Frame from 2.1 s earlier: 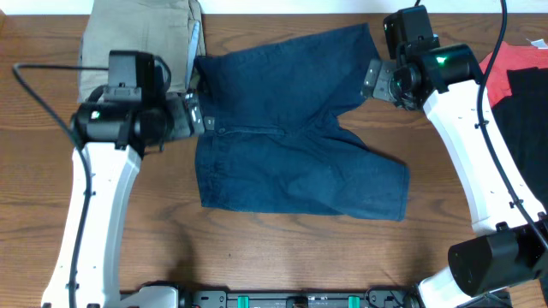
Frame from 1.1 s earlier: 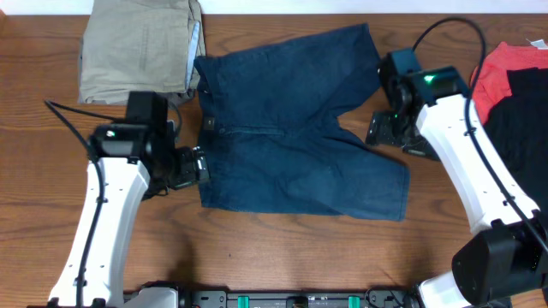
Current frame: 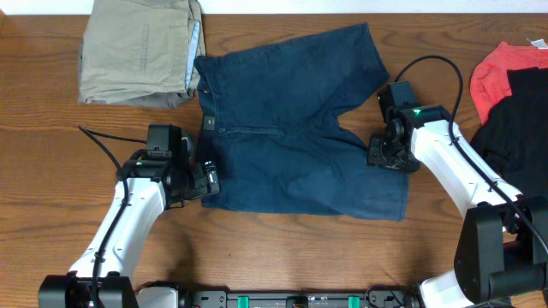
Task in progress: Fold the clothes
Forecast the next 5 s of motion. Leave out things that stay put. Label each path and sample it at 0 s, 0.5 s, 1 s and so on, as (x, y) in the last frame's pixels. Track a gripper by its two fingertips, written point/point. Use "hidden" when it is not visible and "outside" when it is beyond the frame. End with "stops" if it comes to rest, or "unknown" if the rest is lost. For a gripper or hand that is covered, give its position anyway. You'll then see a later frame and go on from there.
robot's left gripper: (180, 194)/(217, 182) (180, 194)/(217, 182) (180, 194)/(217, 182) (180, 193)/(217, 182) (180, 193)/(217, 182) (180, 193)/(217, 182) (179, 199)/(217, 188) (213, 175)/(217, 174) (239, 184)/(240, 184) (238, 195)/(239, 195) (217, 217)/(218, 216)
robot's right gripper: (376, 160)/(395, 163) (370, 156)/(411, 164) (376, 163)/(406, 169) (381, 169)/(393, 172) (388, 150)/(388, 150) (395, 123)/(395, 123) (388, 126)/(428, 135) (388, 126)/(405, 131) (375, 160)/(380, 161) (372, 176)/(372, 176) (375, 190)/(375, 190)

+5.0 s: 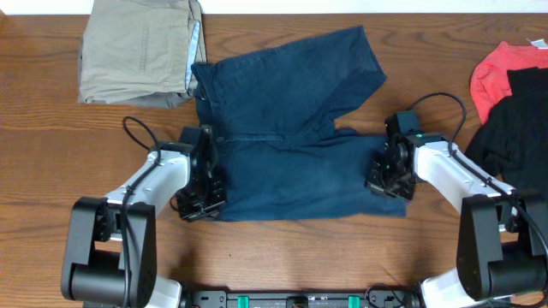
robot's left gripper: (215, 217)/(216, 217) (200, 206)/(200, 205) (224, 145)/(225, 145) (268, 161)/(268, 161) (257, 168)/(258, 168) (230, 174)/(231, 174) (236, 203)/(236, 203) (229, 212)/(230, 212) (223, 221)/(224, 220) (212, 231)/(213, 230) (222, 168)/(223, 167)
robot's right gripper: (377, 193)/(377, 193) (397, 186)/(397, 186) (369, 143)/(369, 143) (347, 167)/(347, 168) (368, 174)/(368, 174) (393, 183)/(393, 183) (349, 193)/(349, 193) (352, 208)/(352, 208) (359, 217)/(359, 217) (385, 231)/(385, 231) (377, 164)/(377, 164)

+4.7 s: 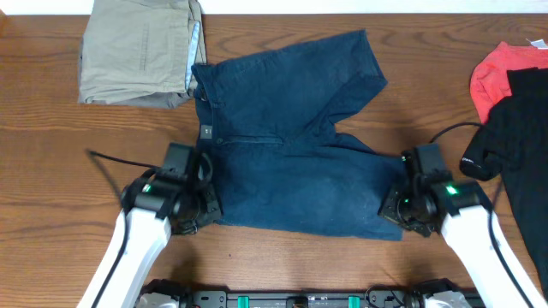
navy blue shorts: (290, 145) (291, 145) (291, 145) (291, 145) (290, 145) (288, 148) (286, 151) (284, 153) (284, 153) (285, 154) (285, 163)
robot's left gripper: (212, 212)/(213, 212) (243, 148)/(244, 148) (268, 150)/(268, 150) (263, 156)/(264, 156) (258, 154)/(259, 154) (251, 155)/(252, 155) (249, 153)/(250, 153) (249, 139)/(250, 139) (243, 150)/(243, 150) (241, 150)/(242, 150) (233, 164)/(233, 164)
robot's right gripper: (390, 211)/(390, 211) (364, 153)/(364, 153) (334, 150)/(334, 150) (350, 159)/(350, 159) (387, 161)/(387, 161) (426, 163)/(426, 163) (387, 97)/(387, 97) (316, 113)/(316, 113) (309, 131)/(311, 131) (331, 143)/(331, 143) (364, 159)/(364, 159)

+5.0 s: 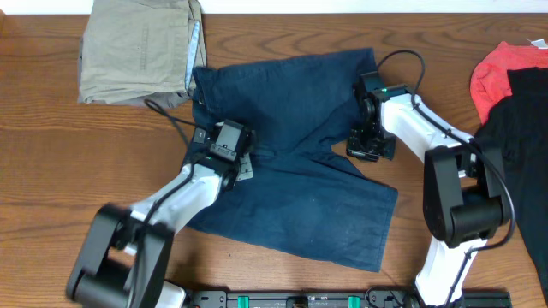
navy blue shorts: (285, 163) (285, 163) (285, 163) (282, 165) (279, 168) (276, 171) stops
robot's left gripper: (233, 164)/(233, 164) (232, 126)/(233, 125) (250, 126)/(251, 126) (235, 131)/(235, 131) (233, 131)/(233, 131) (212, 147)/(213, 146) stops
robot's right gripper: (364, 159)/(364, 159) (350, 93)/(354, 94) (320, 102)/(321, 102) (341, 111)/(341, 111) (358, 121)/(358, 121) (386, 142)/(386, 142) (356, 88)/(359, 88) (355, 90)/(375, 91) (344, 97)/(361, 96) (343, 100)/(357, 98) (342, 106)/(354, 104)

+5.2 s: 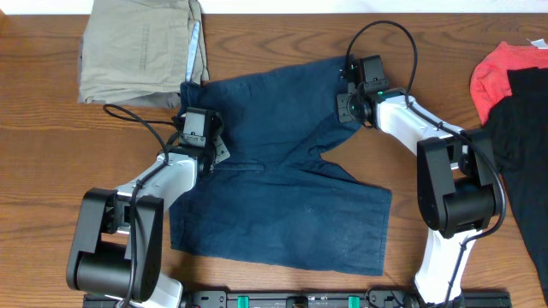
robot's right gripper: (345, 105)/(351, 104) (351, 107)/(351, 107) (344, 97)/(358, 96) (344, 103)/(356, 102) (342, 102)/(357, 101) (343, 101)/(355, 100) (348, 101)/(348, 101) (353, 103)/(353, 103) (365, 114)/(365, 114) (385, 126)/(385, 126) (392, 138)/(401, 139)

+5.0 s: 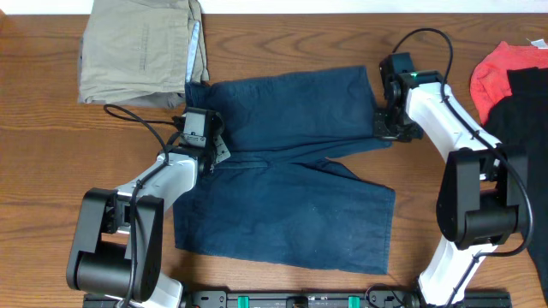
robot's right gripper: (390, 137)/(399, 138) (396, 112)/(396, 112) (331, 117)/(331, 117) (336, 145)/(336, 145) (384, 155)/(384, 155) (371, 113)/(371, 113) (312, 149)/(312, 149) (342, 163)/(342, 163) (395, 165)/(395, 165) (387, 114)/(388, 115) (325, 143)/(325, 143)

